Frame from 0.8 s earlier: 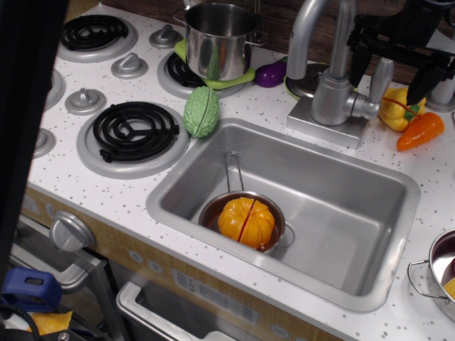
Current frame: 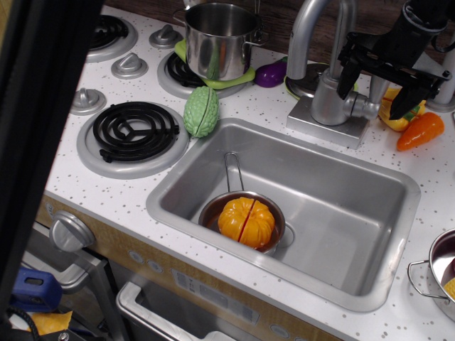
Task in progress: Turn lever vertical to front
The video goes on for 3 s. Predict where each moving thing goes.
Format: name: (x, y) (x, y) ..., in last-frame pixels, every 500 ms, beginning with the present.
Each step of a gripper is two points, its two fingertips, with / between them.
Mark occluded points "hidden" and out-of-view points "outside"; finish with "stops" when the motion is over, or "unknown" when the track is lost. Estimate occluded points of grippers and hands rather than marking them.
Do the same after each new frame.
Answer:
silver faucet lever: (378, 88) (378, 88) (378, 88) (377, 90) (375, 93) (371, 102) (368, 110)
black robot gripper: (342, 99)/(392, 119) (347, 89)/(397, 110) (353, 80)/(403, 100) (356, 81)/(399, 98) (358, 90)/(390, 101) (354, 107)/(384, 113) (351, 121)/(381, 125)

